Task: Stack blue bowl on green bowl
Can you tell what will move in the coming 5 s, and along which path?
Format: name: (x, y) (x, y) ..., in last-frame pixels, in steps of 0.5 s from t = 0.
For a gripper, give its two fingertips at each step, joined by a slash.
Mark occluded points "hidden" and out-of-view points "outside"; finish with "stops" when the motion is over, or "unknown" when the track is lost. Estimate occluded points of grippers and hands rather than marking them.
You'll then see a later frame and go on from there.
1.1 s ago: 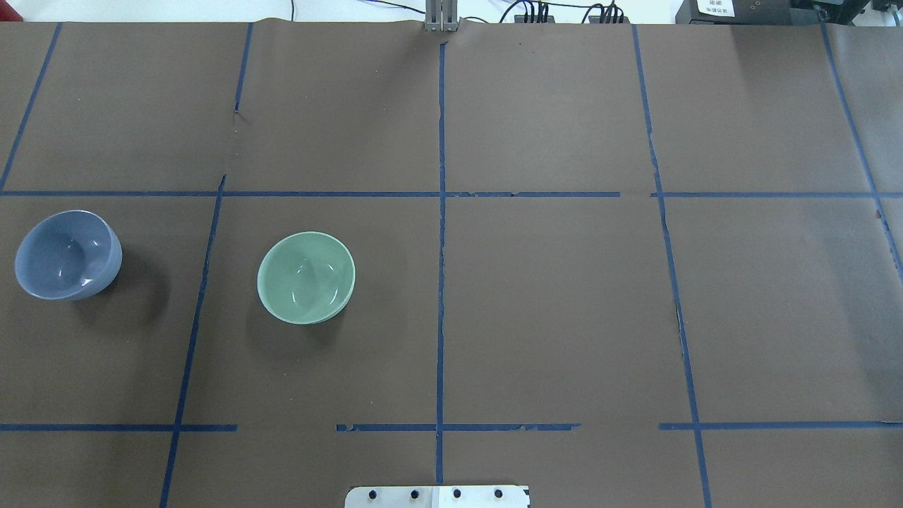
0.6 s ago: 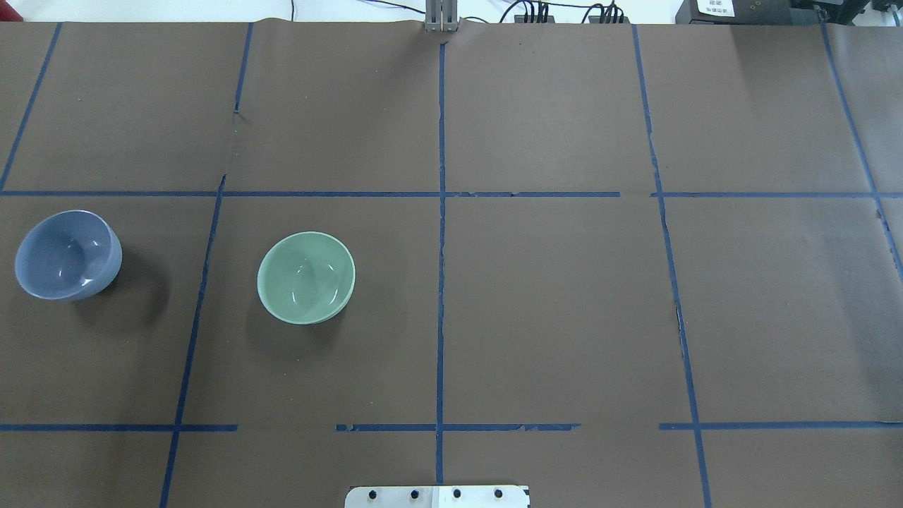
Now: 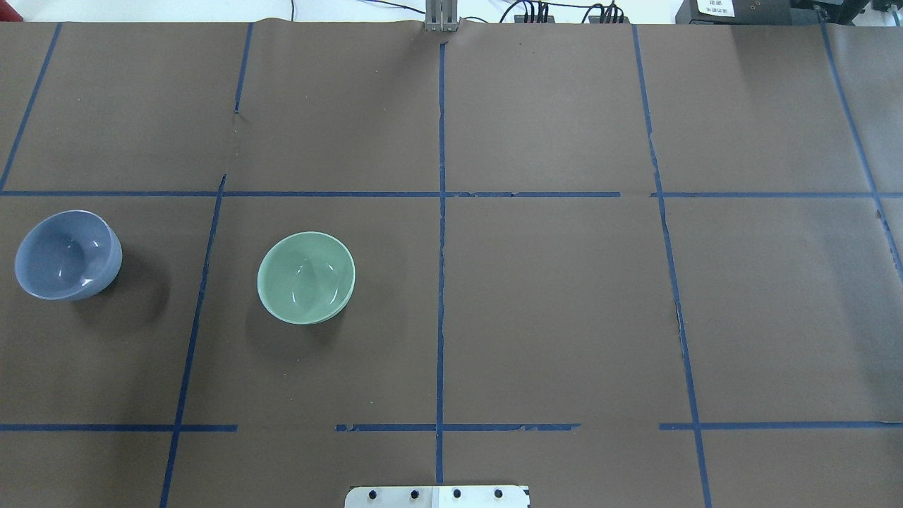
blue bowl: (69, 255) (69, 255) (69, 255) (69, 255) (67, 256) (110, 246) (200, 224) (286, 236) (300, 243) (306, 262) (309, 271)
black robot gripper: outside outside outside (41, 255)/(7, 260) (33, 258)/(12, 261) (71, 253)/(59, 256) (158, 240)/(148, 244) (245, 256)/(235, 260) (259, 263)/(250, 267) (265, 279)/(258, 283) (268, 287)/(259, 291)

